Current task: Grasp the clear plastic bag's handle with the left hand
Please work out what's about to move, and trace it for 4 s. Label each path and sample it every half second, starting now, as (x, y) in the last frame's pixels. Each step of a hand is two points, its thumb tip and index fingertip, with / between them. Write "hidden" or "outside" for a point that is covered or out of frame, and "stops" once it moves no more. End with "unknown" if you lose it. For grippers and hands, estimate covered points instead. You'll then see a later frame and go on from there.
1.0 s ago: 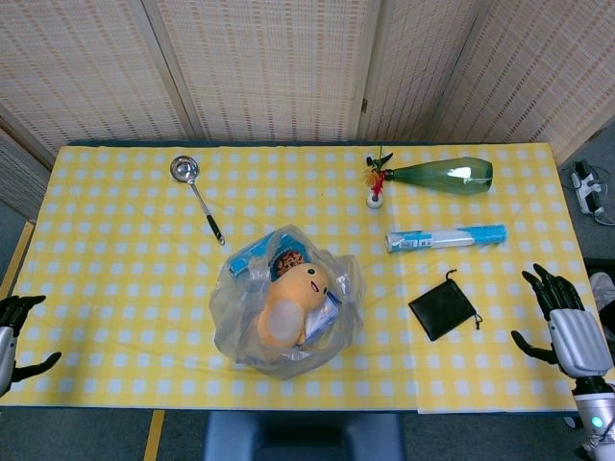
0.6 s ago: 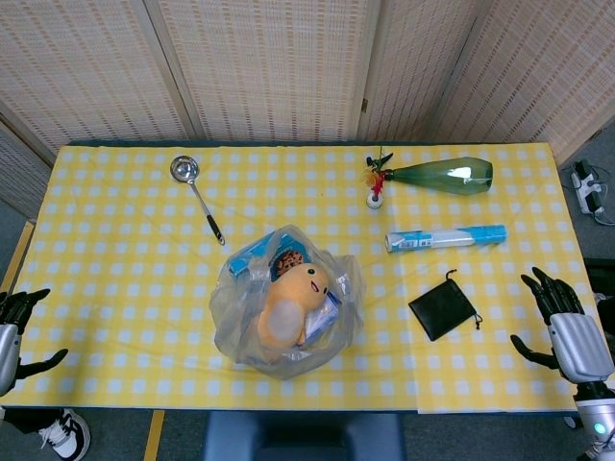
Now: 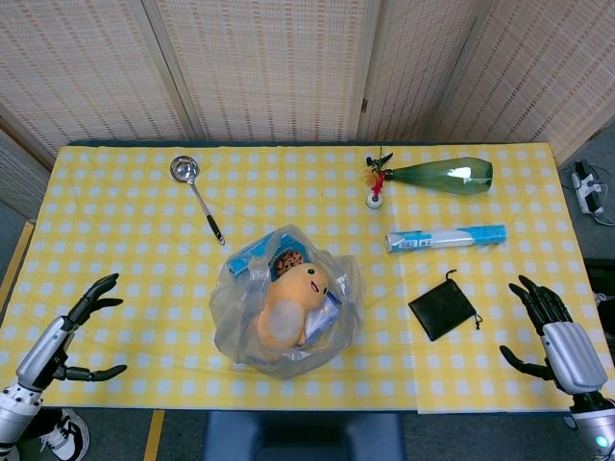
left robot hand: (126, 367)/(118, 275) (175, 381)/(202, 278) (214, 381)/(248, 279) (246, 376)/(291, 279) (272, 371)/(320, 282) (297, 373)/(347, 291) (318, 374)/(371, 293) (319, 353)/(386, 278) (324, 316)/(330, 320)
right robot hand: (501, 347)/(509, 284) (500, 351)/(508, 287) (504, 349)/(513, 285) (506, 348)/(517, 284) (515, 344)/(529, 280) (526, 347)/(544, 283) stops

